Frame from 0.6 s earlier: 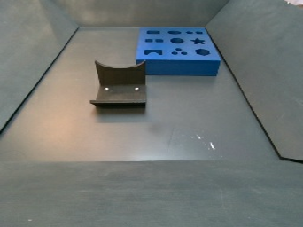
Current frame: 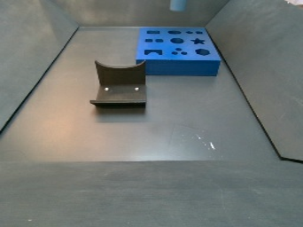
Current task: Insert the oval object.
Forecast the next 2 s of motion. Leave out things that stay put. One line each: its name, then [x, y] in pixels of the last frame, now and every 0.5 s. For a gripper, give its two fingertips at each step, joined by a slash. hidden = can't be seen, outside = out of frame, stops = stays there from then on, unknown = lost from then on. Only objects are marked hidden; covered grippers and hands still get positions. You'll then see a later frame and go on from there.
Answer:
light blue oval peg: [178, 1] [178, 6] [179, 14] [176, 20] [176, 27]
robot gripper: outside [169, 1]/[187, 3] [171, 12]/[187, 13] [169, 17]/[185, 18] [169, 25]/[185, 26]

